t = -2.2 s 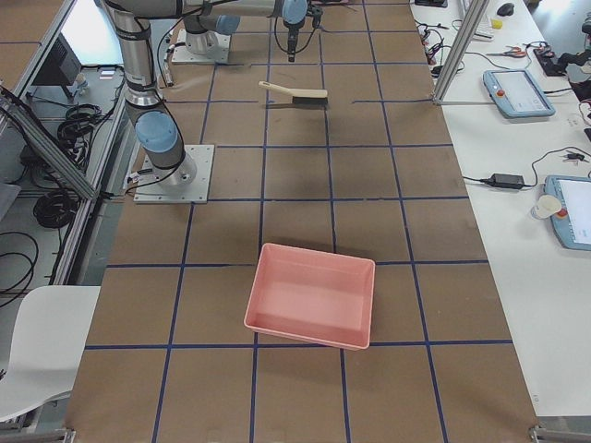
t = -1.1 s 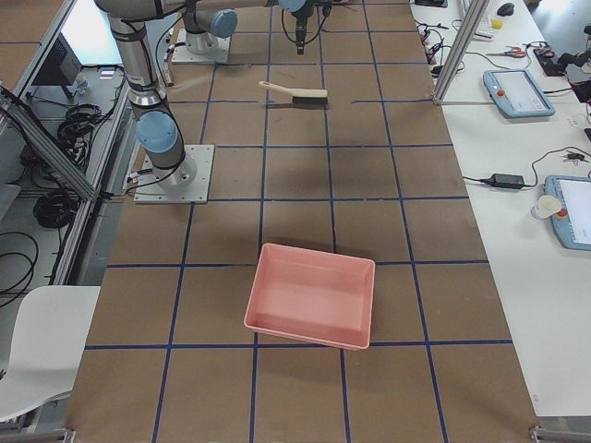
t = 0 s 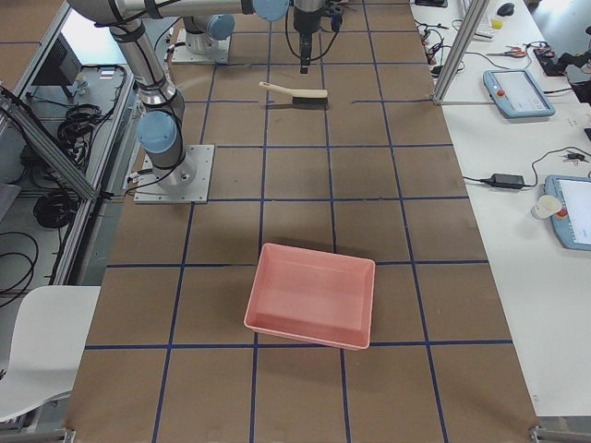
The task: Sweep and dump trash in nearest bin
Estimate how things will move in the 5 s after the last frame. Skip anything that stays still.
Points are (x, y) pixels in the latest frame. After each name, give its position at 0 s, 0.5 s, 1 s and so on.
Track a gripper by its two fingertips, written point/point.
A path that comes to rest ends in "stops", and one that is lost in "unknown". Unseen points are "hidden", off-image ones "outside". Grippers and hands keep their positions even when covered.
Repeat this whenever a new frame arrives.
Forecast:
beige plastic dustpan: hidden hidden hidden hidden (371, 3) (377, 16) (384, 29) (382, 47) (376, 69) (373, 82) (371, 85)
robot's left gripper: outside outside outside outside outside outside (352, 6)/(349, 10) (348, 30)/(346, 33) (341, 57)/(339, 61) (341, 69)/(340, 73) (338, 74)/(339, 79)

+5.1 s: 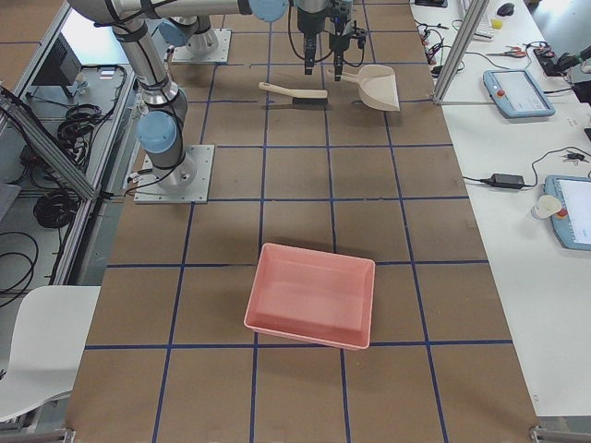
beige plastic dustpan: (371, 86) (369, 90) (366, 94) stops
robot's left gripper: (337, 76)/(337, 81) (334, 82)/(334, 87) (334, 85)/(333, 90) (332, 86)/(332, 91) (333, 80)/(333, 89) (334, 51)/(335, 64) outside/(328, 9) outside outside outside outside

